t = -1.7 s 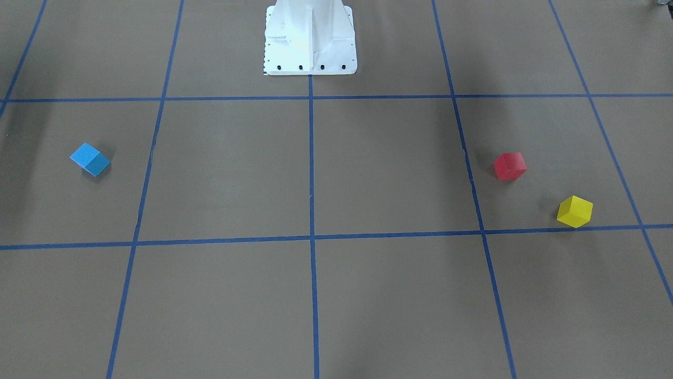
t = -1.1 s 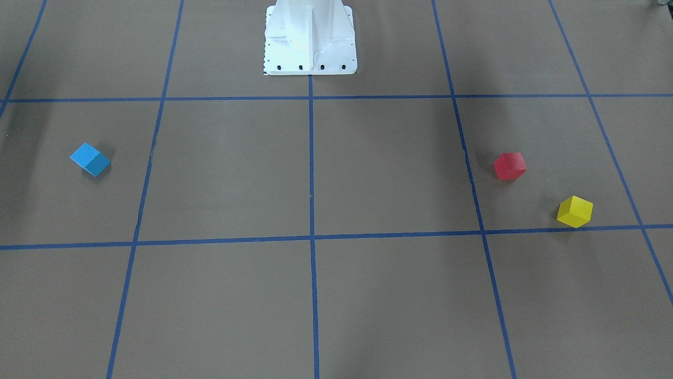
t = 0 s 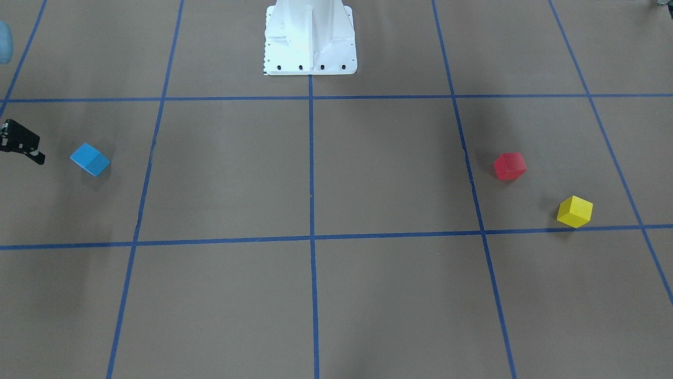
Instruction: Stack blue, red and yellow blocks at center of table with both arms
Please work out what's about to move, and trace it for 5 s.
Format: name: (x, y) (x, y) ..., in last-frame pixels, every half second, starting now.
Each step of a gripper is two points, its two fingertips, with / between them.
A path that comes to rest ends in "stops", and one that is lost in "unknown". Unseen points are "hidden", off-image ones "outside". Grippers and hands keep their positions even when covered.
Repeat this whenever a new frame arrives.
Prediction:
blue block: (90, 160) (90, 160) (90, 160) (98, 162) (129, 170) (159, 179) (231, 188) (287, 186) (306, 182) stops
robot's left gripper: outside outside outside outside outside outside outside outside outside outside outside/(666, 150)
robot's right gripper: (45, 163)/(2, 169) (87, 158)/(53, 153) (93, 164)/(62, 153) (99, 173)/(70, 161) (111, 171)/(91, 166) (160, 182)/(137, 186) (242, 195)/(219, 199) (314, 194)/(291, 196) (324, 186)/(303, 188) (329, 191)/(291, 195) (262, 231)/(215, 237)

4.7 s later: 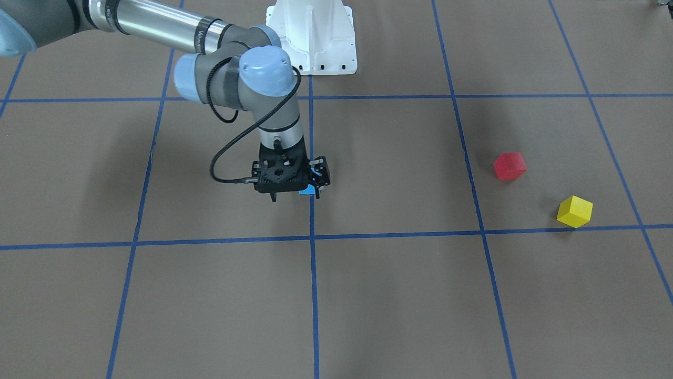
red block: (510, 166) (510, 166) (510, 166) (510, 166) (510, 166) (507, 166) (501, 164) (467, 166) (366, 173) (324, 174) (310, 172)
robot's left gripper: outside outside/(635, 157) (587, 168)/(551, 167) (526, 159)/(493, 159) (521, 158)/(488, 158) (521, 162)/(490, 160) (508, 162)/(488, 160) (459, 162)/(436, 160) (368, 171)/(345, 169) (322, 168)/(300, 165) (320, 169)/(298, 166)
robot's right gripper: (317, 204)/(276, 208) (196, 245)/(144, 255) (9, 239)/outside outside stops

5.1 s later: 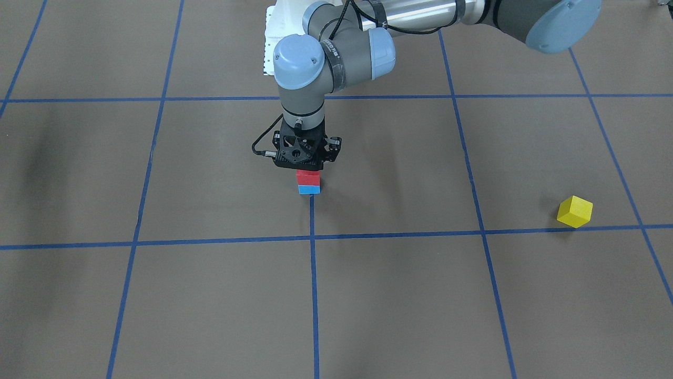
robot's left gripper: (320, 169)/(299, 166) (320, 169)/(298, 167) (320, 169)/(298, 167) (319, 168)/(297, 167) (319, 169)/(297, 167) (319, 169)/(296, 167) (327, 167)/(289, 164) (395, 173)/(354, 166) (536, 189)/(494, 175) (585, 199)/(545, 182) (592, 211)/(556, 194)

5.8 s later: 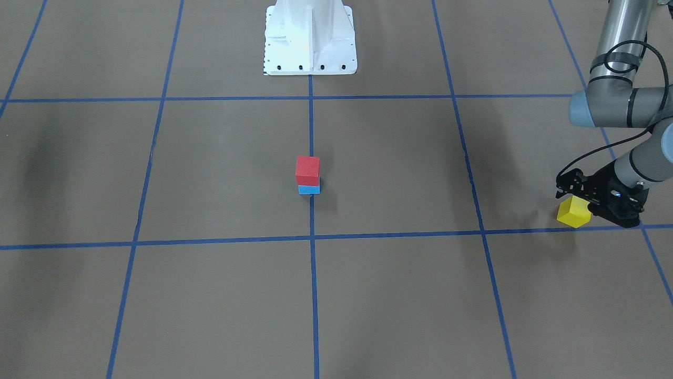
yellow block: (574, 212) (561, 214) (548, 216) (535, 219) (456, 197) (375, 175) (310, 157) stops
robot's left gripper: (594, 212)/(559, 196) (591, 213)/(559, 199) (577, 216)/(557, 207) (549, 217)/(526, 212) (441, 193)/(417, 192) (342, 156)/(318, 156) (321, 153)/(297, 153) (316, 155)/(293, 155) (317, 158)/(294, 157) (318, 159)/(295, 158) (325, 158)/(290, 157)

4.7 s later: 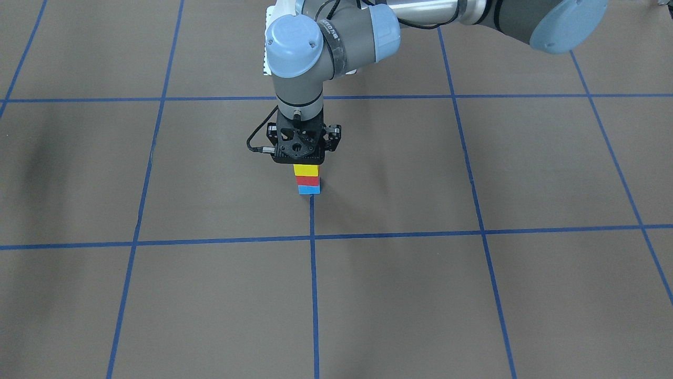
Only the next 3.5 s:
robot's left gripper: (318, 159)/(294, 158) (336, 160)/(294, 157) (472, 169)/(428, 158) (670, 162)/(623, 150) outside outside outside outside

